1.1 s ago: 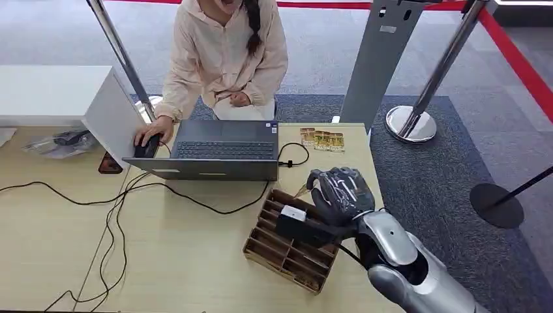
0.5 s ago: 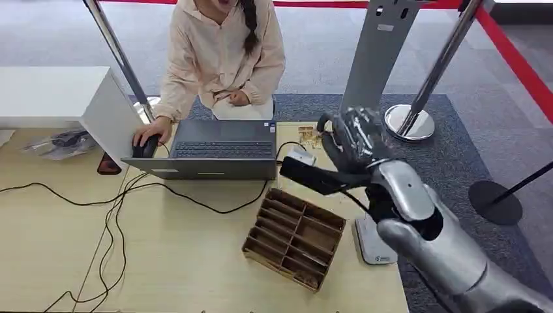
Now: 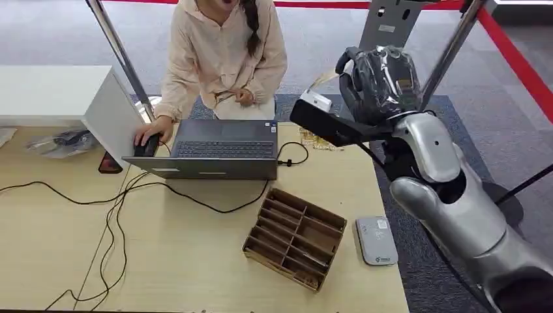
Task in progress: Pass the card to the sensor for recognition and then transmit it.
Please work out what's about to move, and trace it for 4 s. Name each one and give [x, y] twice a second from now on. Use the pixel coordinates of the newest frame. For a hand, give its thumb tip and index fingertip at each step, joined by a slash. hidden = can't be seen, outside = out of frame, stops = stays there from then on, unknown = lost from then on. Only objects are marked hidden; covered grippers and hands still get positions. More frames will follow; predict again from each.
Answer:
gold card: [325, 79] [321, 70] [311, 77] [308, 76] hidden hidden [323, 132] stops
right robot hand: [342, 77]/[338, 71] [336, 67]/[332, 61] [322, 77]/[319, 62] [314, 89]/[313, 53] [310, 100]/[313, 48] [306, 112]/[312, 43] [319, 142]/[333, 71] [338, 168]/[367, 97] [348, 176]/[387, 108]
human hand on the right: [232, 92]/[237, 100] [324, 66]/[312, 81] [316, 69]/[307, 81] [307, 74]/[299, 88] [287, 88]/[282, 98] [267, 102]/[265, 109] [303, 125]/[316, 130] [312, 134]/[331, 138] [313, 138]/[333, 140]

